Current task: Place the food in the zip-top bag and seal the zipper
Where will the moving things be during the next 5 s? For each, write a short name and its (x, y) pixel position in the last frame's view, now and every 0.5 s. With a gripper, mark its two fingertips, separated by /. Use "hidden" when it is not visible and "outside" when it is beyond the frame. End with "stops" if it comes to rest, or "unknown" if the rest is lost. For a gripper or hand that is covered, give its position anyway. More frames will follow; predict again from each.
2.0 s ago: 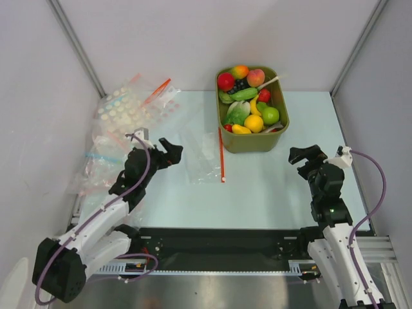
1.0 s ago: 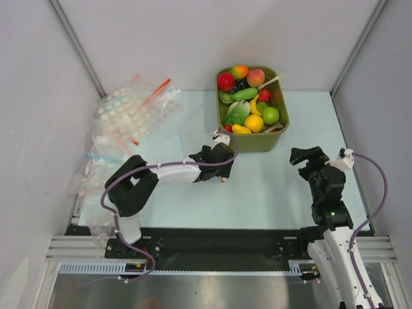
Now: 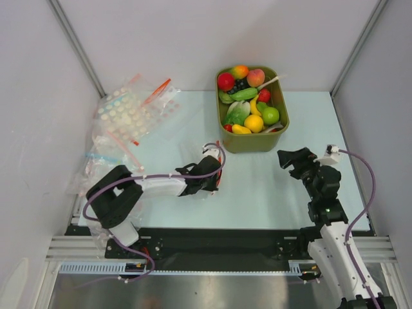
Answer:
clear zip-top bag with red zipper: (201, 167) (204, 171) (215, 174) (216, 173) (216, 173) (217, 173) (214, 179) (211, 185) (211, 182) (211, 168) (210, 157)
robot's left gripper: (216, 184)/(216, 184) (223, 188)/(223, 188) (231, 196)/(231, 196) (231, 195)/(231, 195) (230, 194)/(230, 194) (230, 194)/(230, 194) (221, 187)/(230, 192) (217, 180)/(226, 184) (218, 182)/(218, 182) (202, 172)/(202, 172) (197, 160)/(197, 160)
robot's right gripper: (278, 151)/(291, 159) (240, 170)/(246, 170) (233, 171)/(238, 172) (233, 168)/(242, 169) (240, 163)/(246, 165) (238, 171)/(242, 172) (231, 172)/(231, 172) (224, 175)/(224, 175) (225, 174)/(225, 174) (237, 164)/(237, 164) (226, 166)/(237, 165)

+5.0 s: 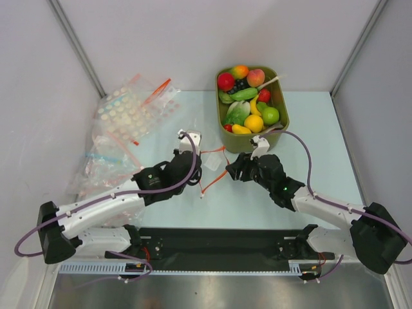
clear zip-top bag with red zipper: (210, 158) (210, 149) (183, 148) (176, 147) (176, 148) (174, 149) (175, 149) (175, 149) (180, 151) (187, 152) (194, 154)
red apple: (225, 81) (225, 81) (225, 81) (225, 81) (225, 81) (225, 81) (225, 82) (226, 87) (231, 111) (235, 146) (231, 159)
robot's left gripper: (196, 161)/(196, 161) (202, 150)/(202, 150) (182, 152)/(182, 152) (177, 148)/(177, 148) (179, 149)/(179, 149) (180, 149)/(180, 149) (182, 150)/(182, 150) (182, 151)/(182, 151) (189, 154)/(189, 154) (196, 153)/(196, 153) (203, 156)/(203, 156)
robot's right gripper: (227, 166)/(237, 165) (226, 165)/(238, 163) (236, 156)/(251, 153) (240, 117)/(258, 120) (229, 90)/(247, 97) (225, 88)/(241, 96) (220, 74)/(235, 82) (223, 80)/(235, 86) (232, 86)/(247, 89) (228, 142)/(241, 140) (221, 161)/(231, 154)

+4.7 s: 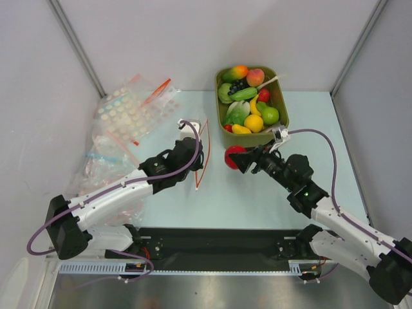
clear zip-top bag with red zipper: (189, 153) (196, 154) (203, 156) (206, 158) (209, 161) (211, 163) (214, 165) (216, 167) (218, 166) (218, 167) (212, 169)
red apple: (235, 156) (229, 161) (223, 165) (224, 164) (226, 163) (227, 163) (226, 164) (225, 166) (229, 164) (229, 162) (221, 167)
robot's left gripper: (198, 154)/(198, 154) (206, 157)/(206, 157) (213, 160)/(213, 160) (214, 162)/(214, 162) (214, 165)/(214, 165) (216, 166)/(216, 166) (221, 164)/(221, 164) (220, 165)/(220, 165) (225, 165)/(225, 165) (225, 166)/(225, 166) (214, 169)/(214, 169)
robot's right gripper: (230, 154)/(241, 149) (219, 165)/(229, 157) (218, 162)/(228, 156) (225, 157)/(238, 156) (224, 157)/(236, 154) (220, 160)/(233, 157) (219, 160)/(232, 157) (218, 163)/(229, 159) (226, 156)/(233, 156) (227, 157)/(235, 156) (215, 162)/(226, 158)

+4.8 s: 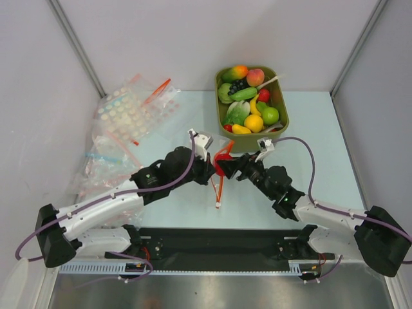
clear zip-top bag with red zipper: (213, 169) (211, 171) (209, 173) (210, 173) (210, 171) (209, 171) (209, 172) (208, 171) (207, 173) (206, 172) (202, 167)
red apple: (223, 165) (217, 170) (212, 176) (209, 182) (219, 174) (219, 171) (218, 171) (216, 173) (209, 179) (196, 187) (191, 182)
robot's left gripper: (216, 169)/(216, 169) (210, 170)/(210, 170) (210, 163)/(210, 163) (218, 172)/(218, 172) (221, 175)/(221, 175) (224, 176)/(224, 176) (225, 176)/(225, 176) (226, 177)/(226, 177) (220, 173)/(220, 173) (212, 167)/(212, 167) (199, 160)/(199, 160)
robot's right gripper: (218, 161)/(228, 158) (209, 164)/(221, 157) (201, 178)/(212, 166) (199, 190)/(209, 173) (214, 174)/(225, 160) (208, 184)/(217, 169) (207, 179)/(219, 165) (207, 176)/(215, 165) (207, 174)/(219, 162) (211, 170)/(225, 160) (213, 165)/(226, 159)

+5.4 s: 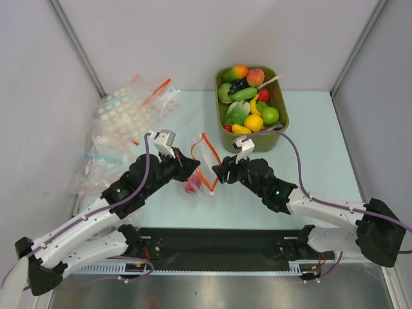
clear zip-top bag with red zipper: (202, 167) (204, 166) (211, 160) (199, 163) (185, 158) (181, 156) (181, 156) (181, 156) (183, 156) (186, 158) (189, 159)
red apple: (191, 183) (195, 181) (206, 174) (189, 179) (176, 174) (173, 171) (173, 171) (173, 172) (174, 171) (176, 172) (178, 173)
orange and green mango: (236, 73) (236, 73) (236, 73) (236, 73) (236, 73) (236, 73) (236, 74) (234, 85) (234, 96) stops
olive green bin of toy produce: (251, 109) (251, 109) (251, 109) (251, 109) (251, 109) (251, 109) (252, 110) (255, 121) (258, 132) stops
robot's left gripper: (199, 161)/(199, 161) (202, 163)/(202, 163) (200, 163)/(200, 163) (186, 156)/(186, 156) (172, 152)/(172, 152) (171, 153)/(171, 153) (173, 153)/(173, 153) (173, 153)/(173, 153) (174, 153)/(174, 153) (179, 154)/(179, 154) (182, 155)/(182, 155)
robot's right gripper: (213, 166)/(223, 162) (227, 160)/(227, 160) (243, 149)/(243, 149) (226, 157)/(228, 156) (229, 145)/(248, 144) (254, 129)/(270, 143) (254, 130)/(265, 146) (270, 142)/(272, 146) (277, 157)/(283, 167) (282, 132)/(297, 145) (250, 99)/(268, 111)

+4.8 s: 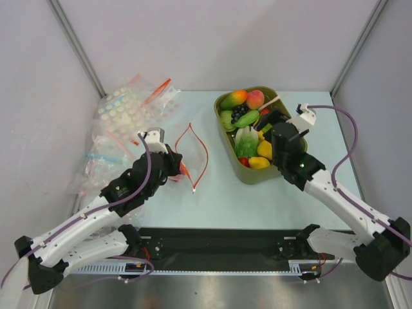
clear zip-top bag with red zipper: (187, 159) (191, 160) (193, 160) (194, 161) (194, 161) (196, 162) (200, 167) (205, 170) (208, 171) (208, 170) (202, 162)
red apple: (176, 172) (180, 174) (185, 176) (188, 177) (189, 177) (190, 177) (192, 178) (193, 181) (196, 189) (195, 189) (189, 182)
orange and green mango: (234, 99) (234, 99) (234, 100) (238, 102) (246, 105) (237, 145) (221, 160) (219, 162) (216, 170) (202, 173) (194, 165)
robot's left gripper: (180, 155)/(180, 155) (183, 155)/(183, 155) (184, 156)/(184, 156) (186, 156)/(186, 156) (188, 157)/(188, 157) (191, 159)/(191, 159) (199, 162)/(199, 162) (204, 164)/(204, 164) (204, 163)/(204, 163) (201, 160)/(201, 160) (194, 151)/(194, 151)
robot's right gripper: (262, 116)/(281, 128) (240, 92)/(258, 104) (229, 93)/(245, 104) (233, 92)/(244, 100) (241, 93)/(256, 97) (231, 141)/(242, 133) (213, 157)/(223, 146) (211, 156)/(221, 146) (207, 158)/(220, 146) (216, 150)/(231, 141) (248, 132)/(263, 133)

